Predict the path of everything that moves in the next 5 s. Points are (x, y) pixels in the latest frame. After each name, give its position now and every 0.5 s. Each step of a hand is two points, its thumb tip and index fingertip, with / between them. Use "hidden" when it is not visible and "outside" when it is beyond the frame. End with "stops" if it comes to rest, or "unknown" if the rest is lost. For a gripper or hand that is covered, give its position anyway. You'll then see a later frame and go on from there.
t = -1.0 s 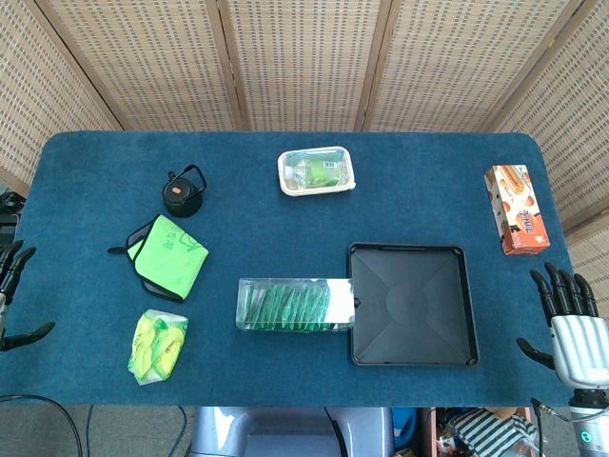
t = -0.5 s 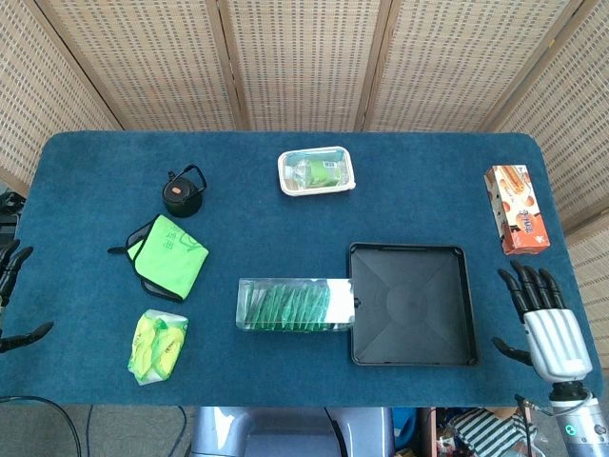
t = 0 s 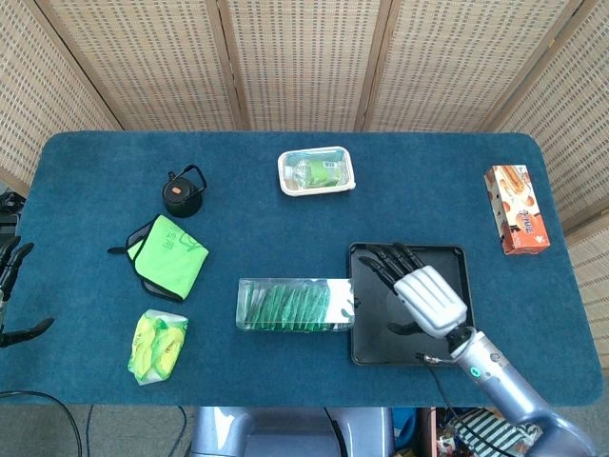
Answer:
clear plastic box with hinged lid: (295, 305) (295, 305) (295, 304) (292, 302) (289, 294) (289, 279) stops
left robot hand: (53, 319)/(33, 244) (51, 318)/(30, 242) (50, 317)/(28, 241) (50, 316)/(28, 240) (51, 316)/(29, 241) (50, 315)/(29, 240) (50, 315)/(29, 240) (51, 317)/(32, 241) (56, 318)/(38, 243) (61, 319)/(46, 244) (63, 319)/(48, 244)
right robot hand: (388, 326)/(360, 258) (320, 330)/(277, 274) (308, 328)/(269, 273) (306, 317)/(272, 267) (308, 284)/(284, 244) (327, 244)/(313, 200) (327, 245)/(312, 198) (311, 283)/(287, 256) (290, 301)/(273, 289) (292, 303)/(278, 293) (292, 303)/(281, 294)

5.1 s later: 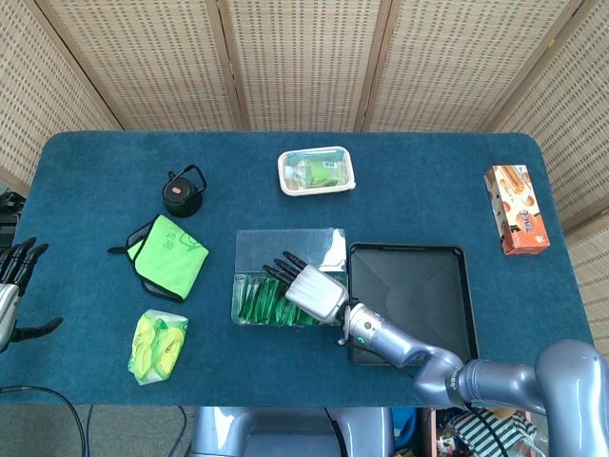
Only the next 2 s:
green tea packet: (292, 304) (291, 303) (296, 301) (326, 294) (368, 287)
right robot hand: (292, 303)/(282, 294) (290, 298)/(280, 290) (293, 290)/(283, 282) (320, 276)/(310, 267) (372, 267)/(363, 256)

